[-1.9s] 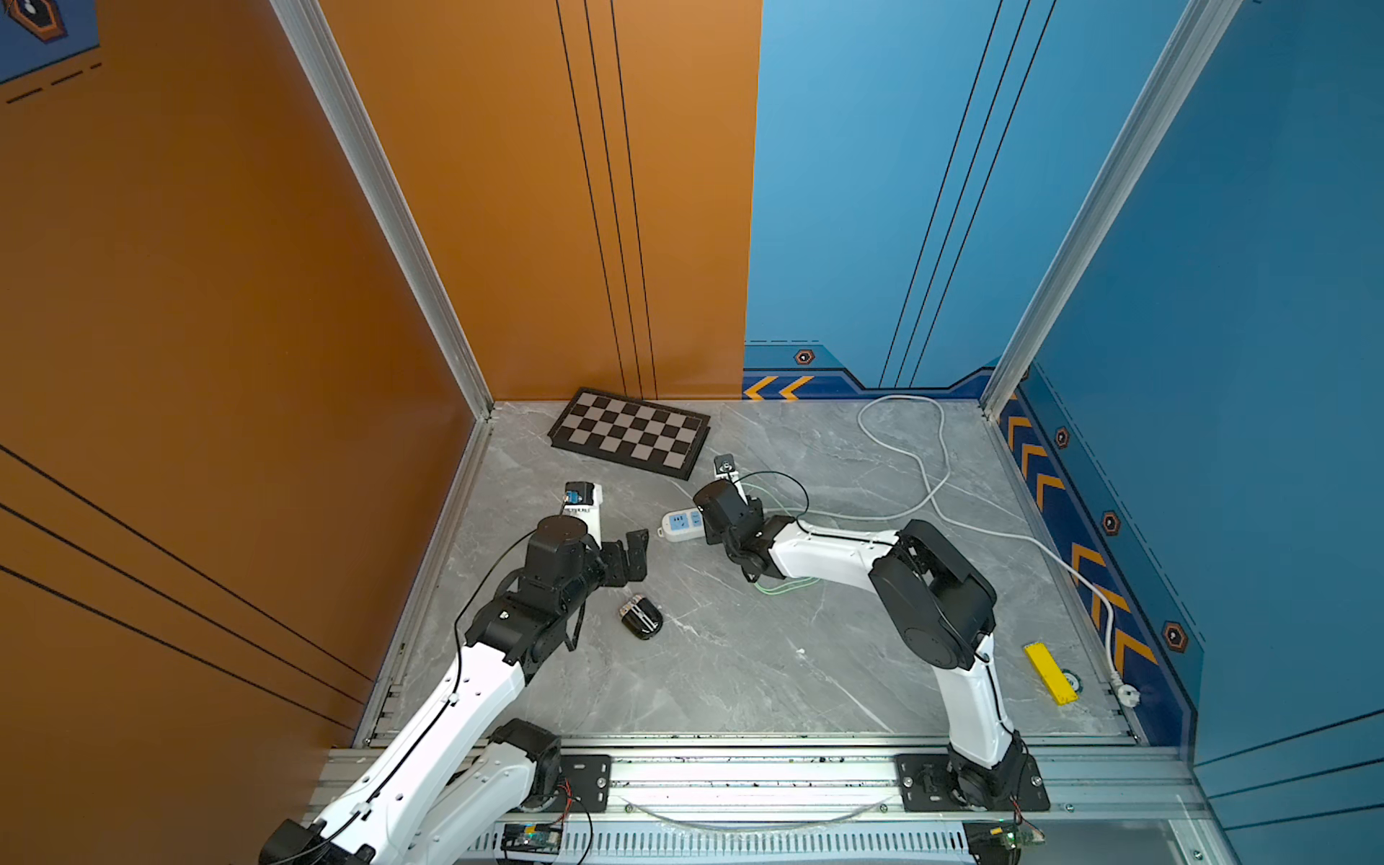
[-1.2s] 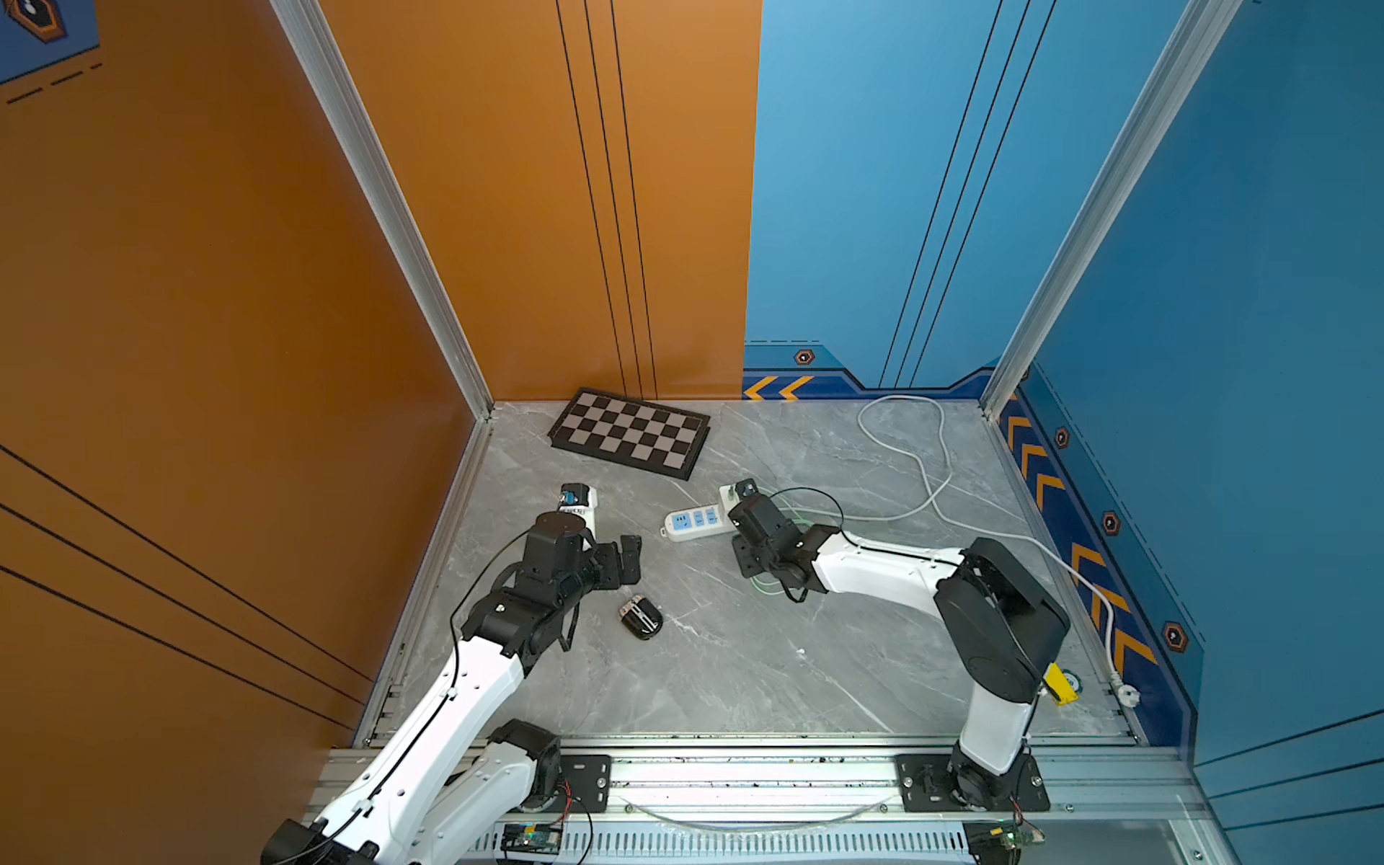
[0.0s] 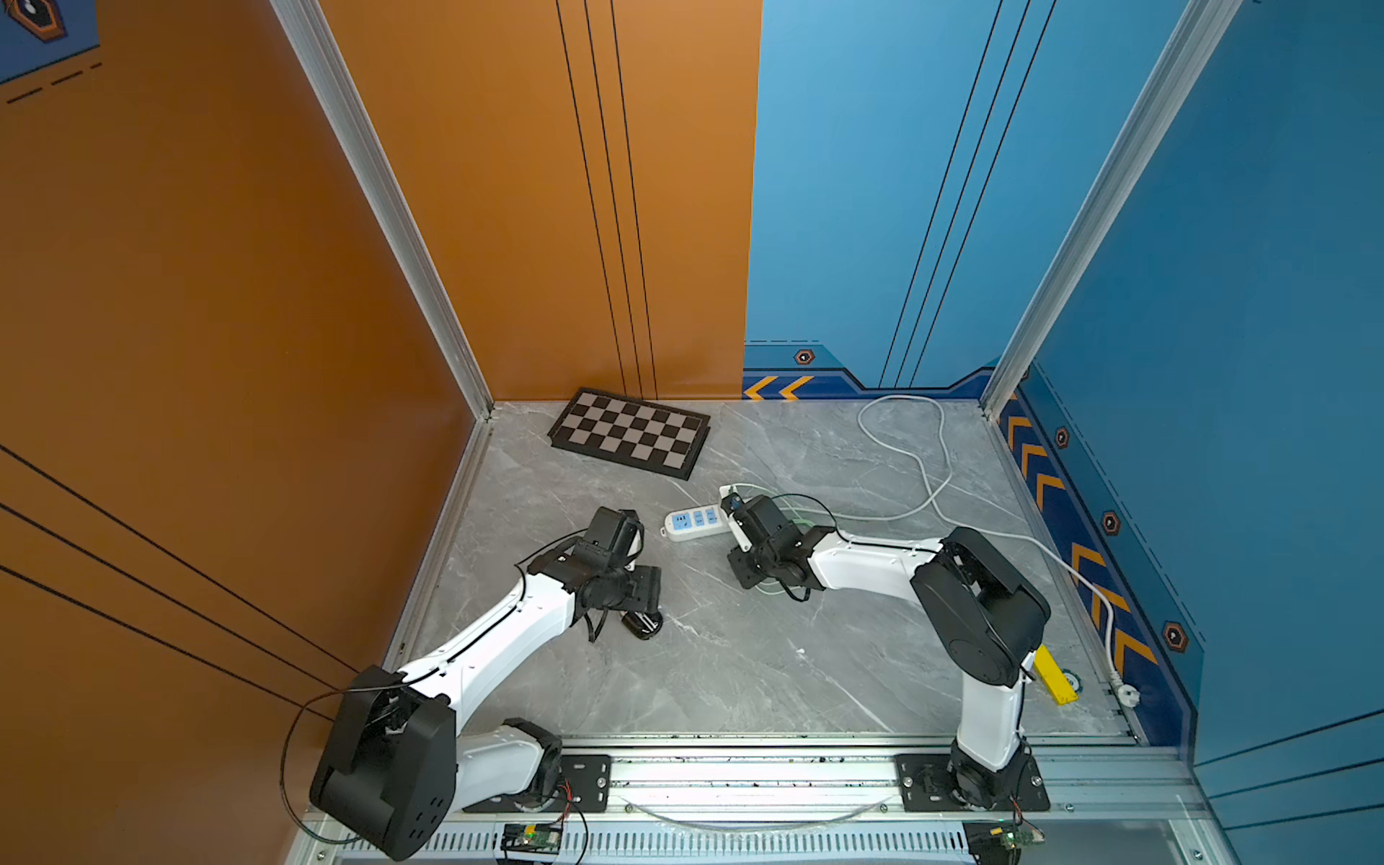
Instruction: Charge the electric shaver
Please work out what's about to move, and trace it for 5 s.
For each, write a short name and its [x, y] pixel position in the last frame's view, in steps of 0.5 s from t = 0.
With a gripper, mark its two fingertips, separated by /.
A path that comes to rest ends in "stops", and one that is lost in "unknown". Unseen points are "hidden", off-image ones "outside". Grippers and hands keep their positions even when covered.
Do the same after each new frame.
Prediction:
robot's left gripper: [618, 587]/[657, 590] [601, 556]/[647, 578] [600, 555]/[644, 572] [651, 552]/[675, 558] [681, 556]/[700, 555] [695, 555]/[717, 550] [710, 550]/[716, 548] stops

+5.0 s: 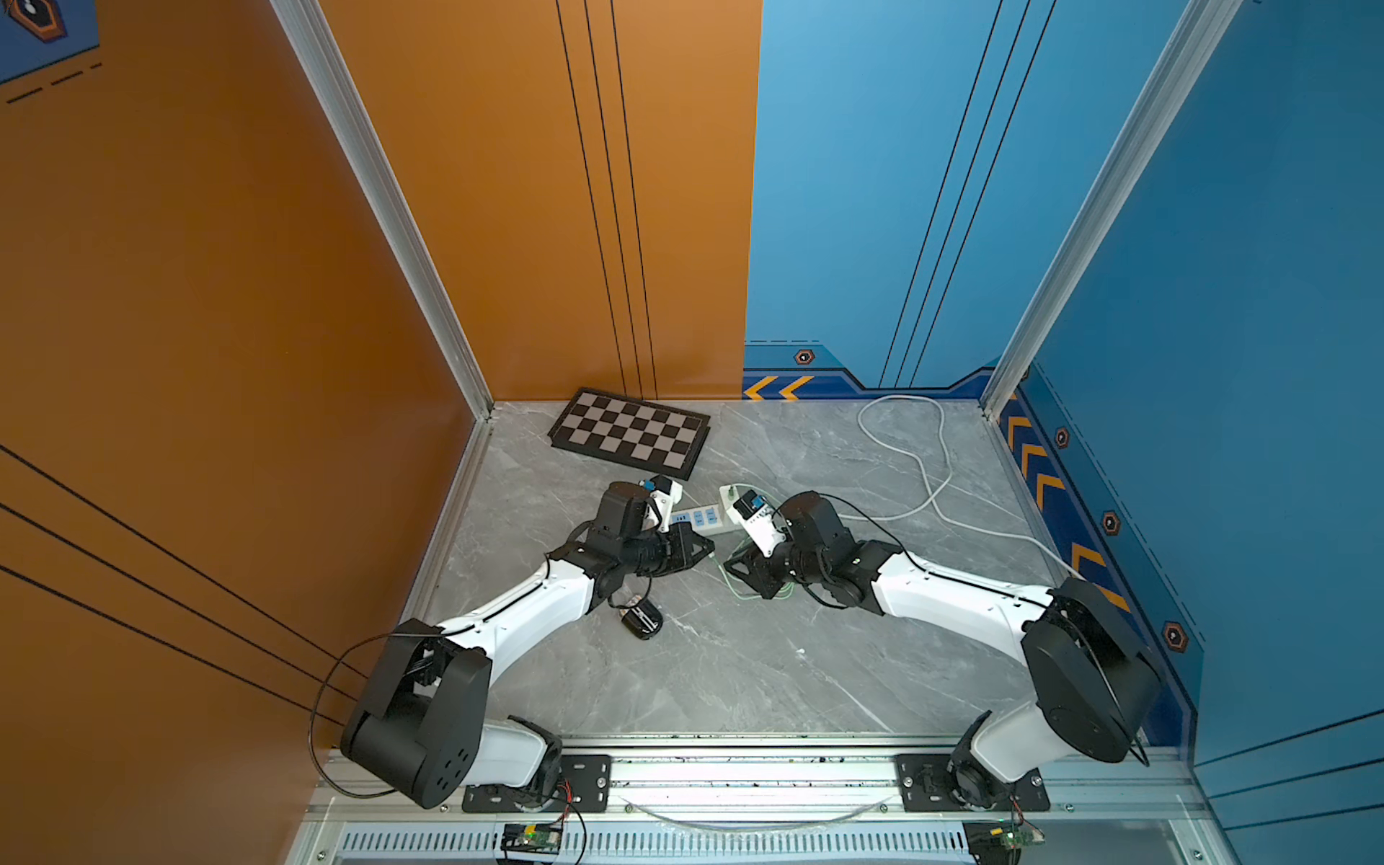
robot's right gripper: [726, 566]/[735, 557] [711, 579]/[721, 568] [710, 560]/[719, 551] [709, 561]/[718, 553] [712, 564]/[718, 559] [716, 560]/[718, 558] [719, 557]/[724, 553] [714, 549]/[721, 544] [711, 564]/[717, 559] [703, 564]/[707, 561] [705, 565]/[706, 564]

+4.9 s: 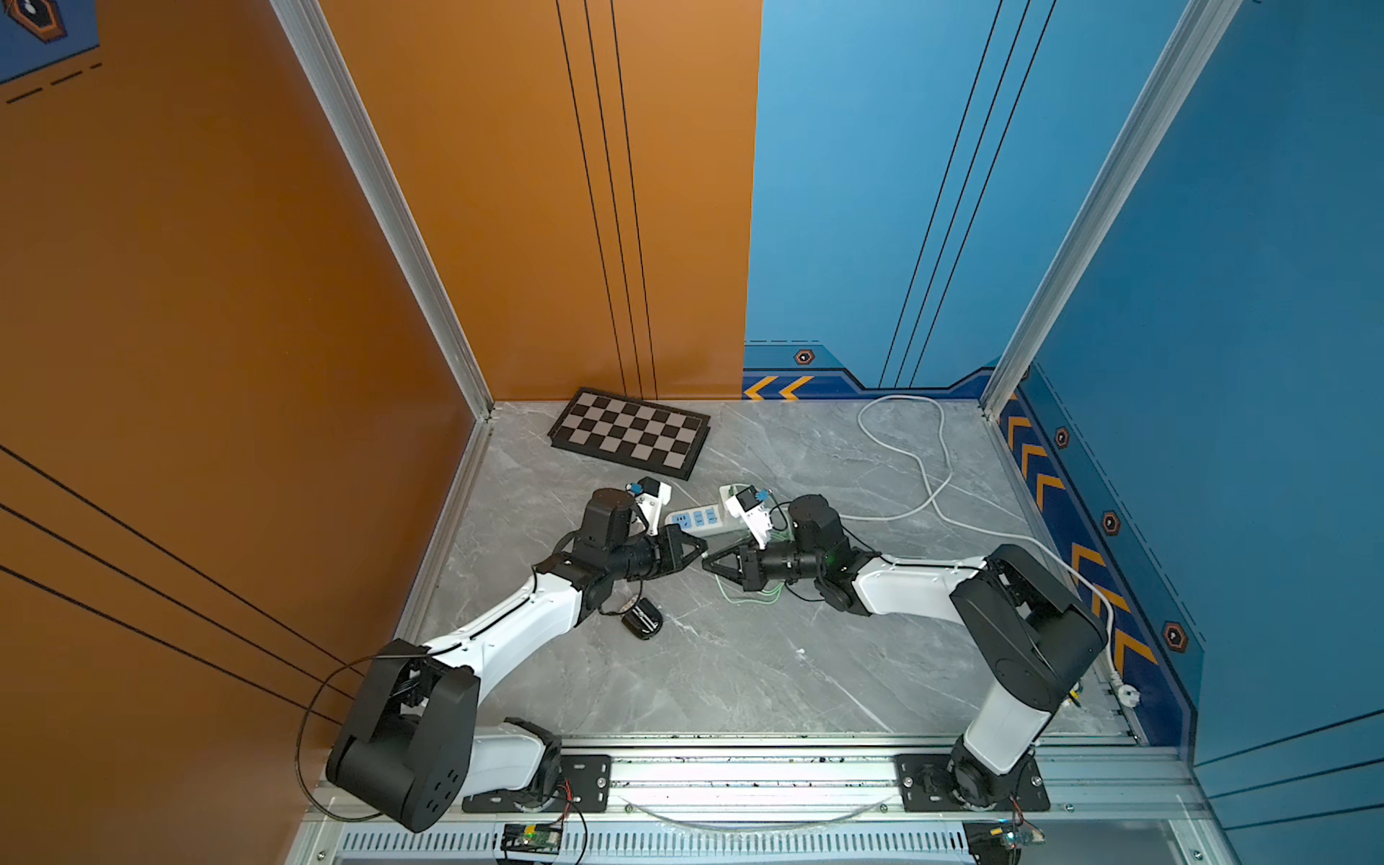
black electric shaver: [642, 618] [642, 618] [642, 618] [642, 618] [642, 618] [642, 618] [643, 618] [657, 615] [672, 614] stops
robot's left gripper: [704, 546]/[706, 546] [656, 552]/[682, 541] [611, 576]/[653, 574] [632, 564]/[652, 609] [630, 586]/[631, 636] [636, 581]/[636, 629] [640, 587]/[642, 632] [635, 594]/[639, 625] [649, 599]/[654, 644] [663, 587]/[662, 634] [671, 585]/[669, 628]
robot's right gripper: [704, 563]/[705, 563] [715, 580]/[716, 579] [729, 600]/[730, 598] [762, 584]/[764, 583] [771, 584]/[773, 583] [772, 584]/[773, 583] [773, 585]/[774, 584] [773, 585]/[774, 584] [775, 588]/[776, 587] stops

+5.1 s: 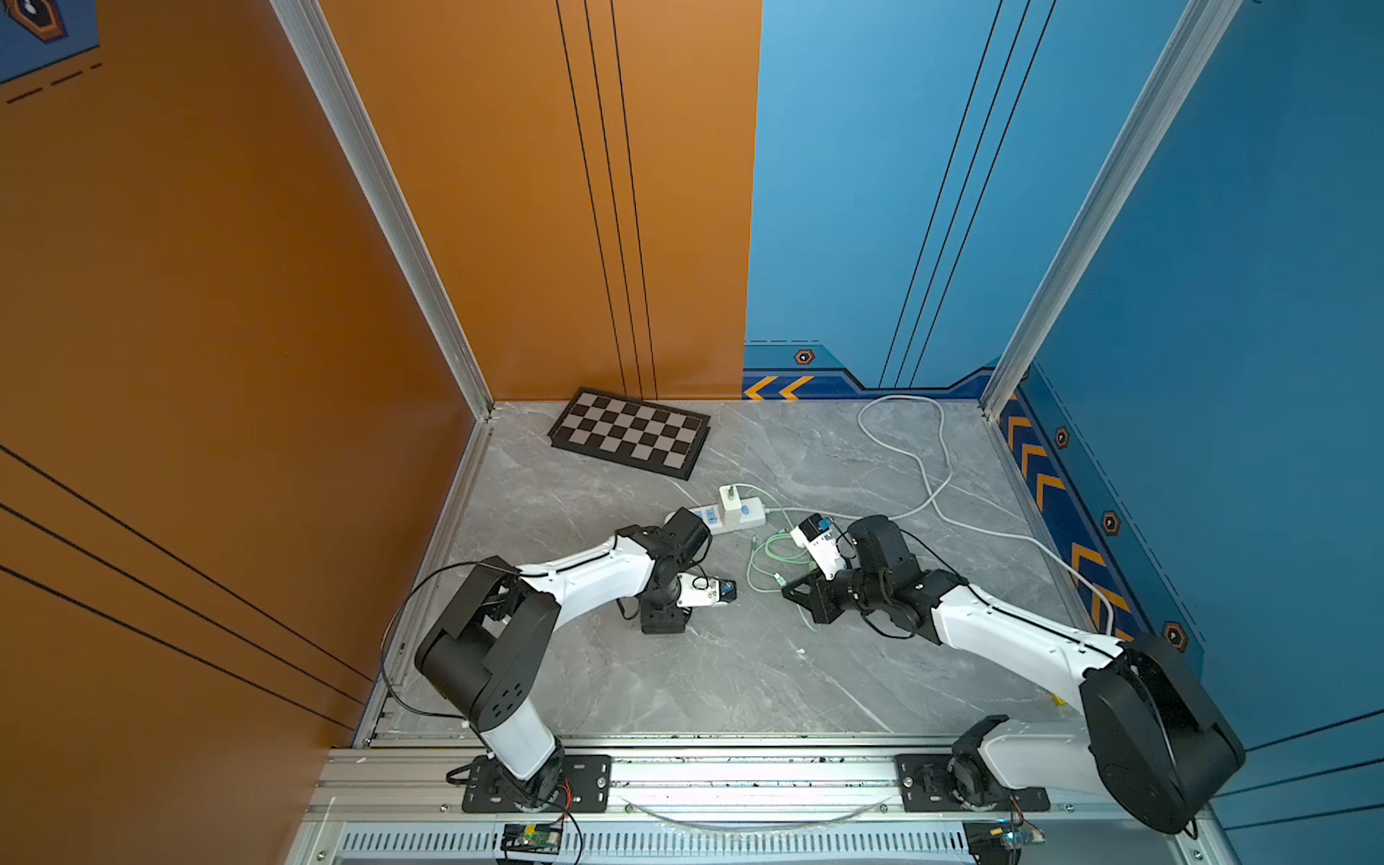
robot's left gripper: [670, 588]/[669, 628] [661, 595]/[665, 627] [667, 590]/[674, 624] [679, 591]/[685, 626] [680, 603]/[683, 639] [679, 604]/[682, 640] [678, 604]/[681, 639] [675, 606]/[678, 642] [678, 612]/[679, 649] stops
robot's right gripper: [784, 592]/[786, 591] [782, 597]/[784, 597] [750, 602]/[752, 601] [728, 623]/[729, 621] [730, 624]/[731, 622] [721, 626]/[722, 624] [719, 631]/[720, 629] [716, 632]/[716, 630] [717, 637]/[718, 636] stops

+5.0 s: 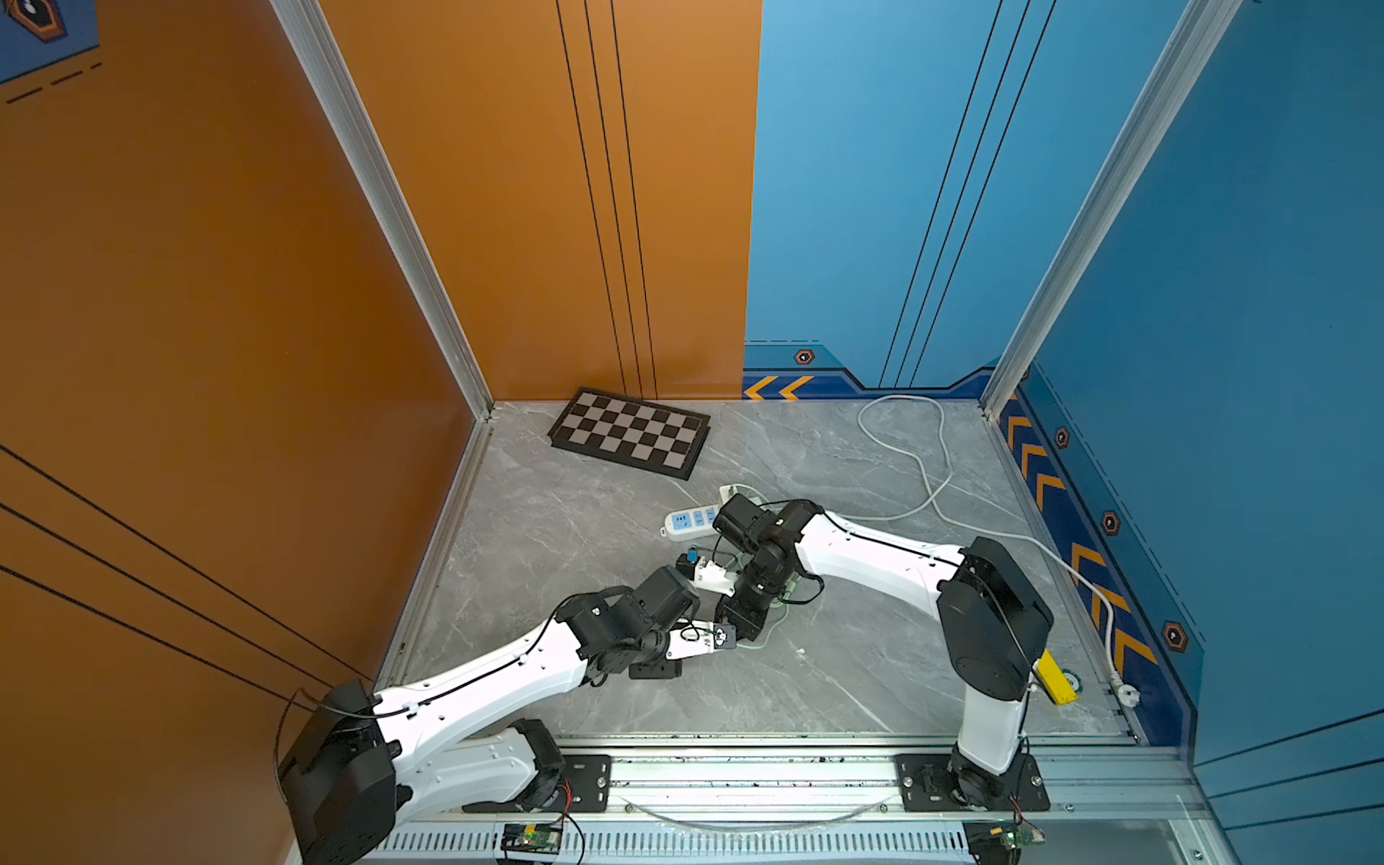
robot's left gripper: [677, 621]/[677, 658] [672, 622]/[672, 659] [671, 615]/[677, 651] [675, 609]/[684, 644] [678, 611]/[686, 647] [679, 611]/[688, 647] [679, 610]/[689, 646] [679, 611]/[688, 647] [679, 611]/[688, 646] [701, 613]/[703, 620] [728, 593]/[728, 595]
robot's right gripper: [714, 645]/[715, 644] [709, 646]/[709, 644] [710, 633]/[710, 632] [713, 624]/[714, 623] [715, 627]/[716, 625] [715, 626]/[716, 625] [714, 625]/[715, 623] [713, 626]/[713, 625] [710, 627]/[710, 625] [700, 613]/[702, 604] [712, 603]/[717, 593]

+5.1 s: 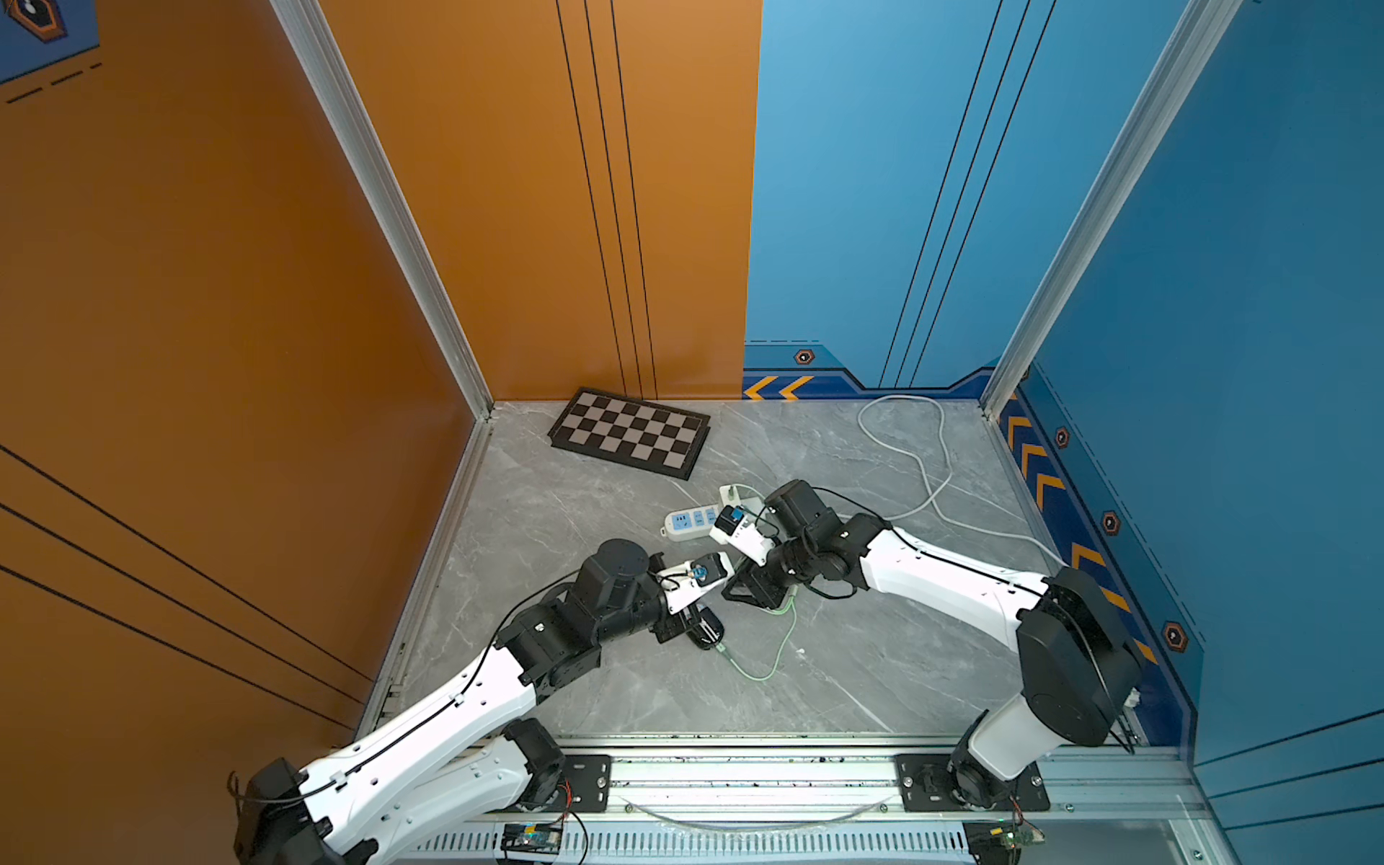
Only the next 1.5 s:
robot's left gripper: [713, 578]/[713, 579] [585, 515]/[638, 525] [524, 534]/[579, 527] [532, 527]/[585, 522]
robot's right gripper: [725, 595]/[732, 583] [800, 536]/[830, 527] [887, 511]/[942, 516] [902, 525]/[956, 531]

